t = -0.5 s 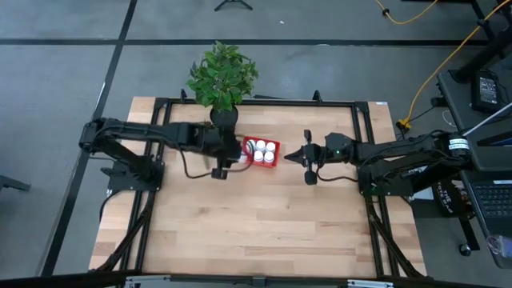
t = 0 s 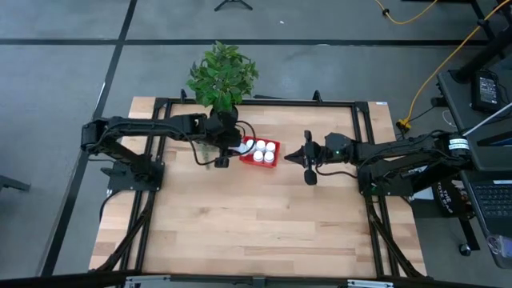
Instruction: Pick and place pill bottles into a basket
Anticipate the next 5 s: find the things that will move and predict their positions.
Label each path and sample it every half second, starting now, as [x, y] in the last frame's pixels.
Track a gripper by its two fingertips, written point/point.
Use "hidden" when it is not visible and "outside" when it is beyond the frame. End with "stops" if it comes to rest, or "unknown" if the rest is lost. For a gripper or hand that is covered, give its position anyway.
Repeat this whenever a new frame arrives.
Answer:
robot's left gripper: [241, 144]/[240, 152] [245, 146]/[244, 154] [246, 147]/[244, 155] [247, 149]/[246, 156] [248, 151]/[246, 159] [249, 148]/[248, 157] [240, 134]/[239, 143] [219, 145]/[219, 145] [209, 156]/[209, 156] [203, 157]/[203, 157] [203, 153]/[203, 153]
robot's right gripper: [285, 158]/[285, 158] [285, 159]/[285, 159] [285, 159]/[285, 159] [285, 159]/[285, 159] [285, 159]/[285, 159] [285, 160]/[285, 160] [285, 160]/[285, 159] [286, 160]/[286, 160] [286, 160]/[286, 160] [302, 151]/[302, 151] [336, 150]/[336, 150]

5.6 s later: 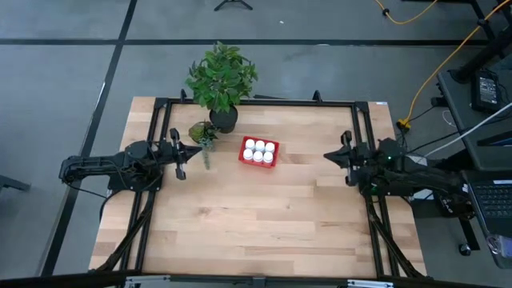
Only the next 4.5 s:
robot's right gripper: [325, 156]/[325, 156] [322, 158]/[322, 158] [322, 158]/[322, 157] [322, 158]/[322, 157] [325, 168]/[324, 167] [322, 172]/[322, 171] stops

